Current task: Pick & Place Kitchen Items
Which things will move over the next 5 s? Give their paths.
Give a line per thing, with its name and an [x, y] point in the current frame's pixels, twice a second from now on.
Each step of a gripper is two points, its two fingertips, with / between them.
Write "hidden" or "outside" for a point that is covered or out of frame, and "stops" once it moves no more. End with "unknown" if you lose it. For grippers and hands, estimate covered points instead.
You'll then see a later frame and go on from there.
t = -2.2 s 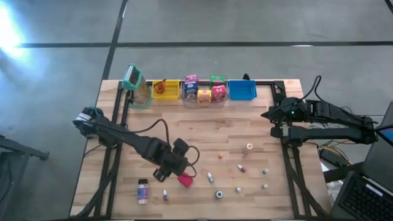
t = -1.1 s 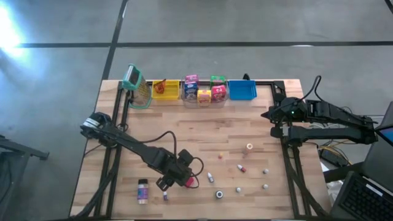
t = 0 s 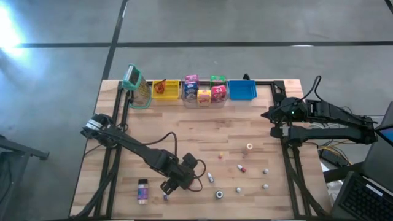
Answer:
pink carton: hidden hidden hidden hidden hidden hidden [177, 111] [169, 87] [168, 82] stops
robot's left gripper: [191, 174]/[183, 184] [190, 174]/[182, 183] [189, 174]/[183, 182] [189, 173]/[183, 182] [186, 164]/[182, 173] [185, 142]/[183, 151] [174, 104]/[178, 112] [163, 84]/[171, 89] [165, 82]/[172, 85] stops

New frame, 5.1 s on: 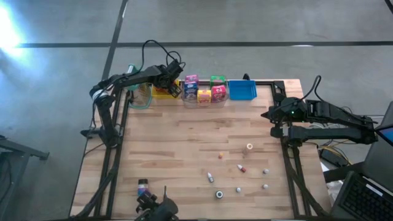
robot's left gripper: [165, 80]/[171, 86] [167, 79]/[173, 84] [166, 79]/[173, 85] [164, 77]/[172, 84] [159, 86]/[163, 91] [163, 88]/[163, 88] [167, 89]/[167, 89] [161, 86]/[161, 86] [160, 87]/[160, 87] [163, 94]/[163, 94] [173, 118]/[173, 118]

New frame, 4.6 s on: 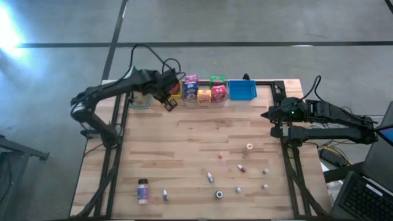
robot's left gripper: [166, 97]/[166, 97] [172, 125]/[172, 125] [160, 153]/[160, 153] [159, 163]/[159, 163] [160, 169]/[165, 170] [169, 179]/[173, 180] [169, 189]/[172, 189] [144, 196]/[148, 196] [138, 191]/[146, 191] [143, 193]/[152, 195] [129, 202]/[139, 203]

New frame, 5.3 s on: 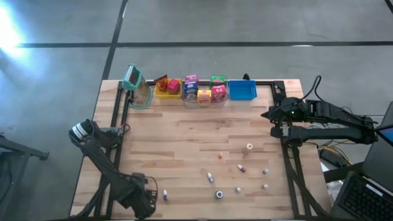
spice bottle with black cap: hidden hidden hidden hidden hidden [163, 152] [161, 137] [166, 128] [182, 121] [199, 113] [206, 110]
robot's left gripper: [131, 197]/[144, 199] [139, 197]/[151, 199] [141, 198]/[149, 199] [146, 197]/[153, 198] [155, 174]/[162, 178] [167, 146]/[172, 153] [166, 127]/[173, 133] [168, 117]/[175, 122] [197, 110]/[201, 118] [210, 112]/[211, 121] [211, 109]/[212, 117]
robot's right gripper: [261, 116]/[261, 116] [261, 116]/[261, 116] [261, 116]/[261, 116] [261, 116]/[261, 116] [261, 116]/[261, 116] [260, 115]/[260, 115] [246, 101]/[246, 101] [229, 116]/[229, 113] [233, 102]/[234, 98] [226, 110]/[227, 101] [213, 121]/[213, 106]

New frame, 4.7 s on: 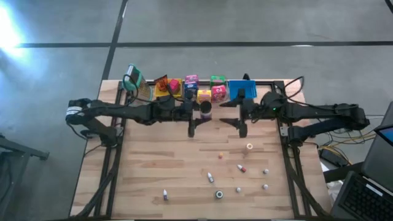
robot's left gripper: [211, 109]/[211, 118] [211, 108]/[212, 117] [212, 107]/[212, 116] [211, 105]/[212, 114] [211, 102]/[212, 111] [210, 102]/[213, 113] [201, 102]/[203, 115] [194, 100]/[196, 114] [199, 108]/[200, 123] [206, 105]/[207, 121] [209, 106]/[209, 120]
robot's right gripper: [220, 118]/[219, 105] [210, 120]/[210, 105] [205, 118]/[205, 105] [196, 118]/[197, 105] [201, 116]/[201, 106] [202, 115]/[202, 107] [207, 117]/[207, 109] [204, 125]/[204, 117] [203, 124]/[202, 116] stops

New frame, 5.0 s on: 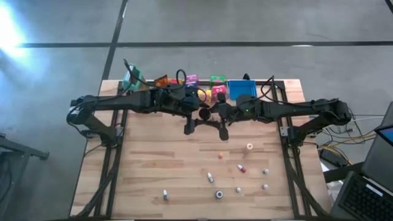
spice bottle with black cap: [206, 115] [206, 113] [207, 111] [190, 102] [173, 93] [161, 89] [156, 87] [158, 87] [160, 88] [163, 87] [164, 87]
robot's left gripper: [209, 106]/[209, 120] [210, 106]/[210, 117] [210, 105]/[211, 116] [193, 92]/[197, 101] [176, 86]/[183, 94] [160, 82]/[168, 87] [156, 80]/[164, 85] [157, 80]/[164, 84] [158, 83]/[166, 86] [161, 85]/[169, 87] [160, 83]/[170, 87]
robot's right gripper: [202, 123]/[202, 114] [202, 120]/[202, 112] [206, 118]/[206, 107] [239, 108]/[243, 96] [264, 107]/[264, 105] [269, 106]/[269, 105] [270, 110]/[271, 107] [270, 111]/[271, 106] [270, 112]/[272, 105] [268, 115]/[270, 106] [268, 115]/[270, 106]

